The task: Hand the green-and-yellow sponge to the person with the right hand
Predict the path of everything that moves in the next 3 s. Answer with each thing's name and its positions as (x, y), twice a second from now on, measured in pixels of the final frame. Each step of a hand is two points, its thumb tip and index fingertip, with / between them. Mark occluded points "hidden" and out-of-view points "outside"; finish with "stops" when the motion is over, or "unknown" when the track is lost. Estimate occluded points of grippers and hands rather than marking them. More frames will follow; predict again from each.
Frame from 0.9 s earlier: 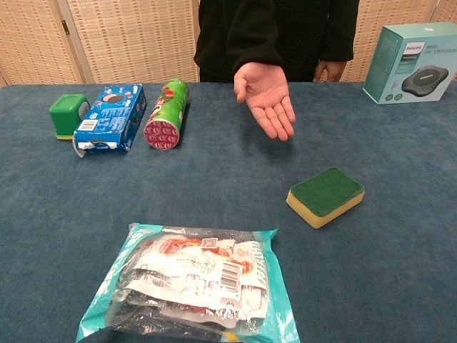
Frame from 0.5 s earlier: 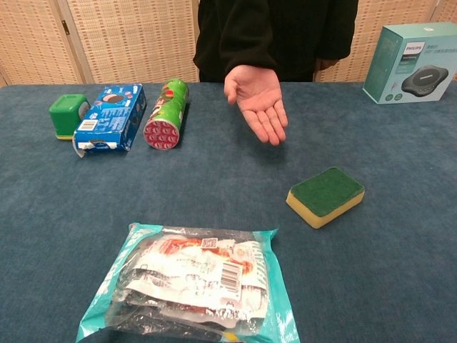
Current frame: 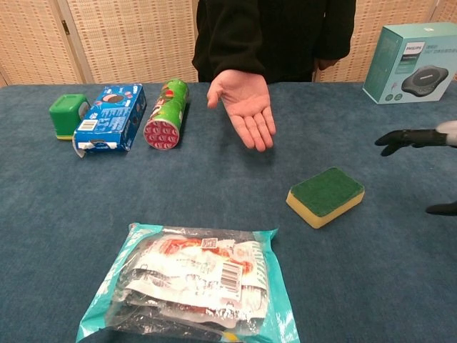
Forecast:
green-and-yellow sponge: (326, 197) (326, 197) (327, 174) (314, 126) (270, 116) (262, 121) (253, 114)
right robot hand: (426, 210)/(375, 143) (350, 210)/(311, 154) (338, 184)/(309, 150) (318, 134)/(296, 109) (271, 124)/(256, 101) (281, 137)/(258, 73) (456, 144)/(413, 83)
human hand on the left: (211, 107)/(251, 148) (203, 111)/(243, 150) (212, 117)/(245, 151) (219, 121)/(250, 152) (226, 124)/(263, 149) (206, 124)/(258, 148) (198, 116)/(246, 139)

